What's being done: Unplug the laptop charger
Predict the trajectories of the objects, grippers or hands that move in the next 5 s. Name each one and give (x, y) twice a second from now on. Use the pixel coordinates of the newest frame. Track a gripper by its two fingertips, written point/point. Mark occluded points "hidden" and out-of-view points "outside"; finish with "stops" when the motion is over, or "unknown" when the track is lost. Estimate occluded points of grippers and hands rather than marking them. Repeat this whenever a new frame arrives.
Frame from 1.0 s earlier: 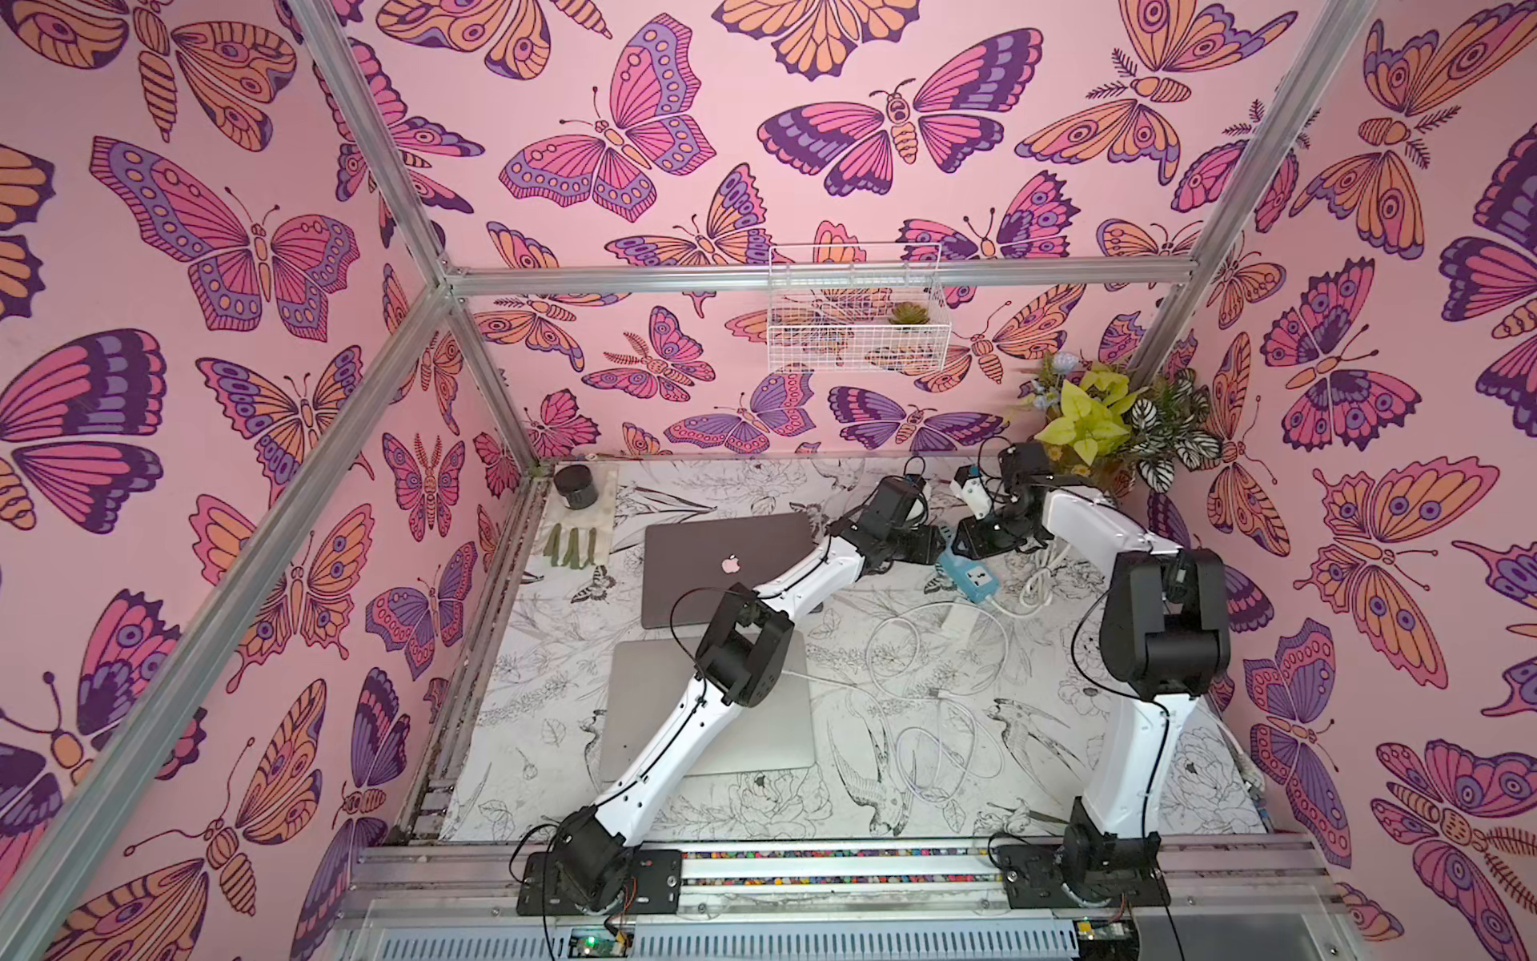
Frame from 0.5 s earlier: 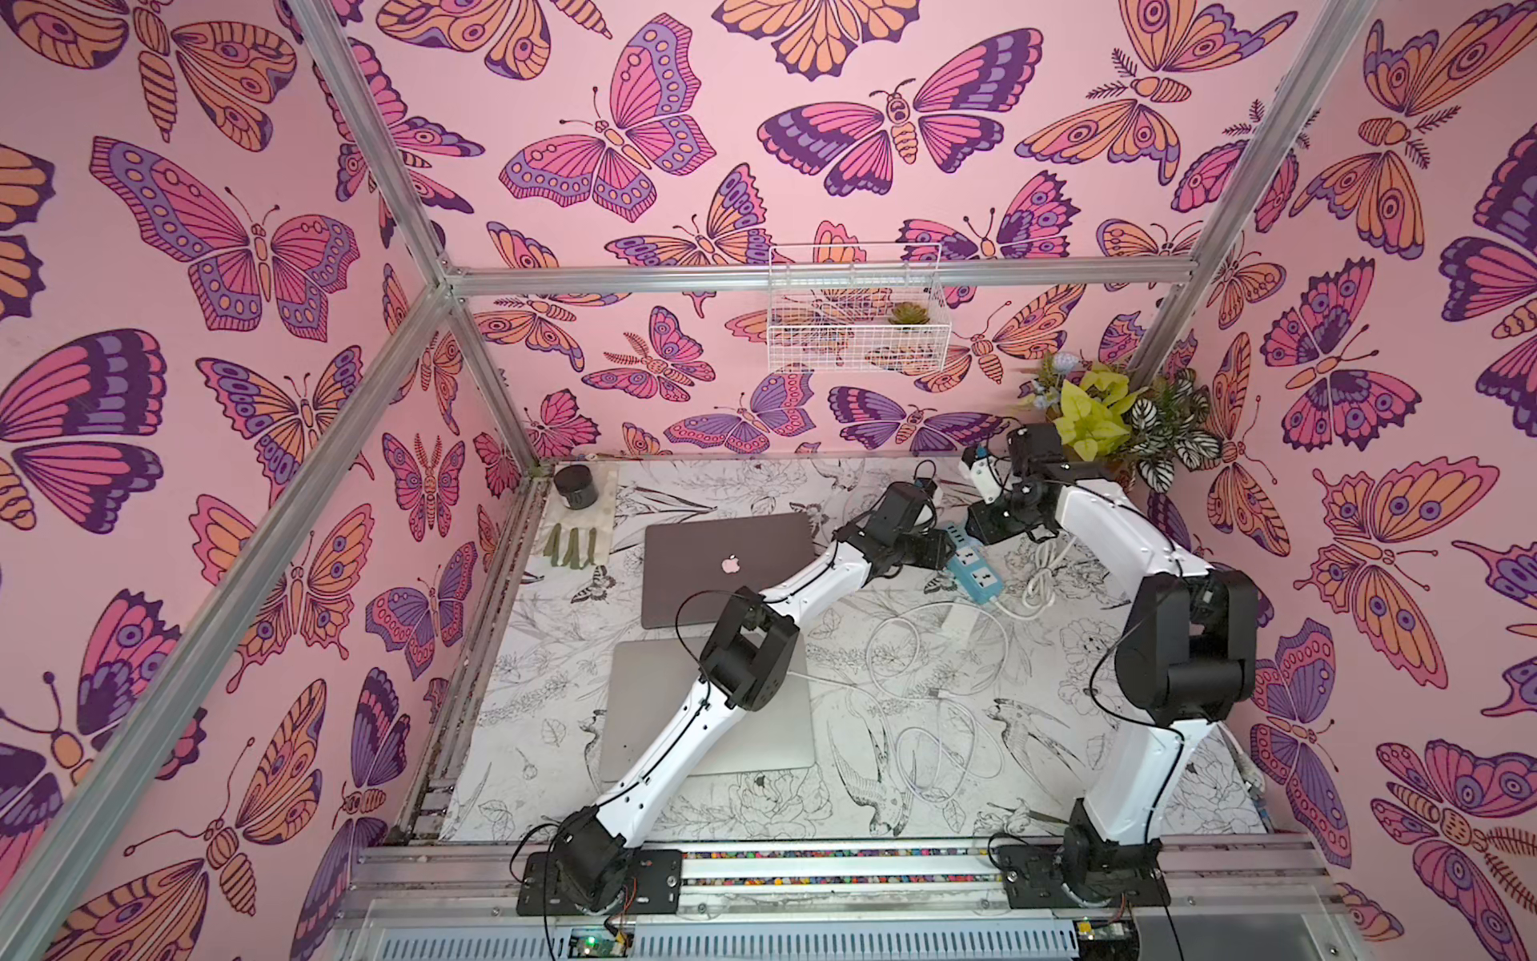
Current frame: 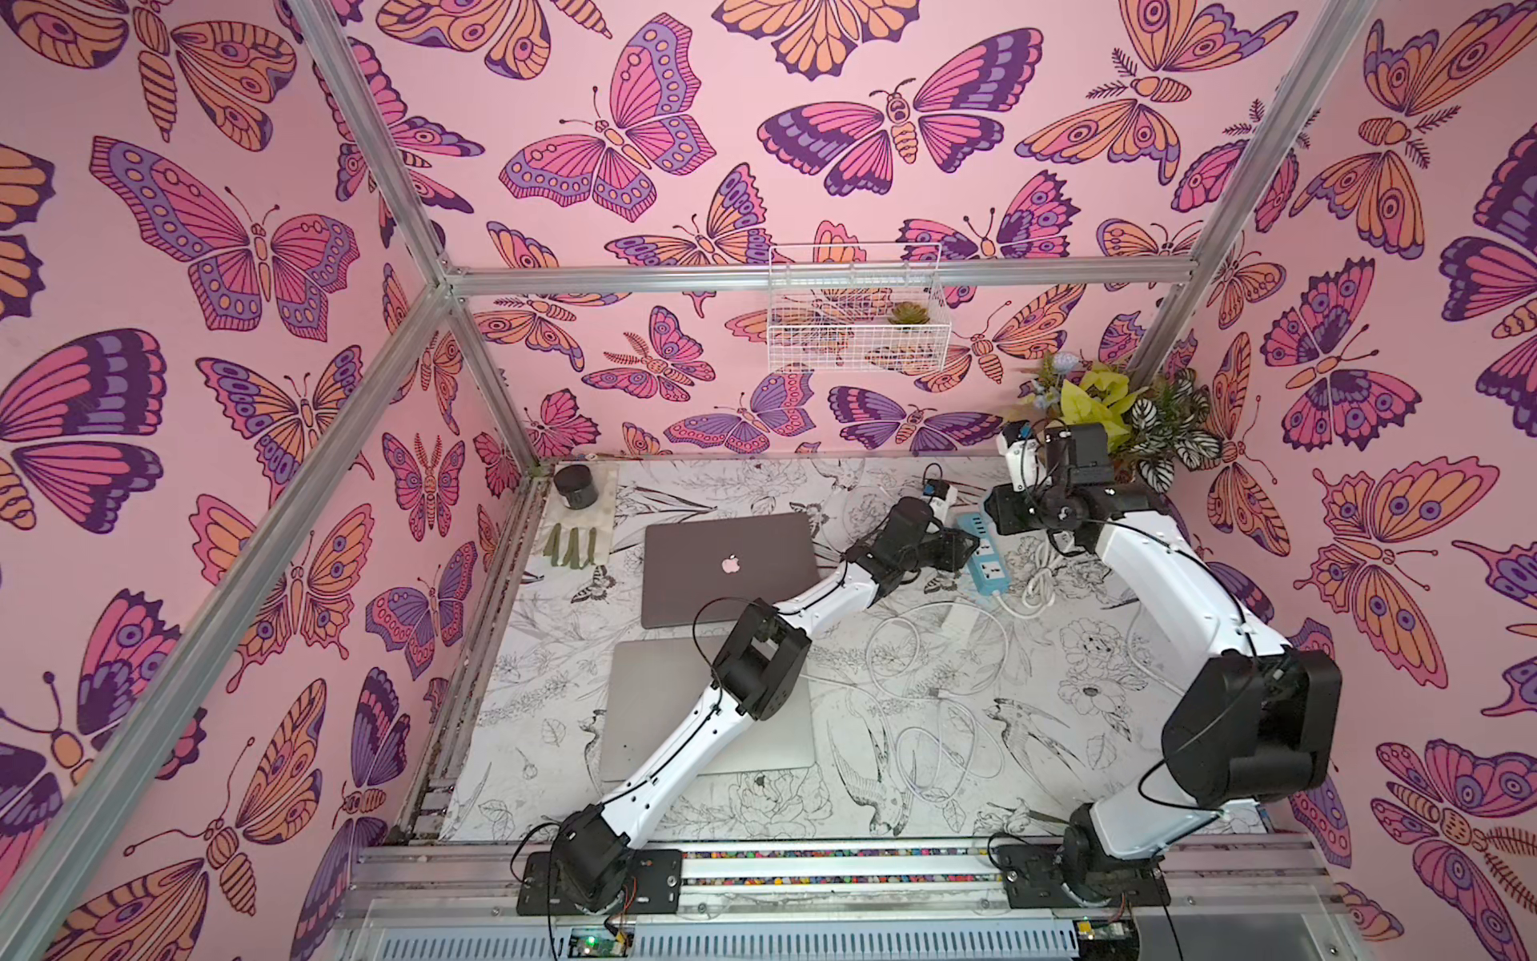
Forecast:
robot's left gripper: (967, 538)/(983, 541) (845, 441)/(893, 448) (737, 572)/(791, 580) (729, 571)/(784, 577) (731, 572)/(782, 573) (804, 685)/(818, 690) (847, 663)/(859, 669) (868, 625)/(882, 633) (652, 558)/(717, 560) (562, 633)/(623, 616) (585, 584)/(644, 577)
robot's right gripper: (986, 506)/(1002, 503) (956, 497)/(969, 498) (905, 538)/(915, 543) (890, 512)/(898, 519) (884, 511)/(915, 525) (970, 552)/(975, 552) (987, 581)/(989, 581) (986, 565)/(1000, 567) (1014, 583)/(1073, 591) (1009, 594)/(1069, 600) (1010, 573)/(1069, 578)

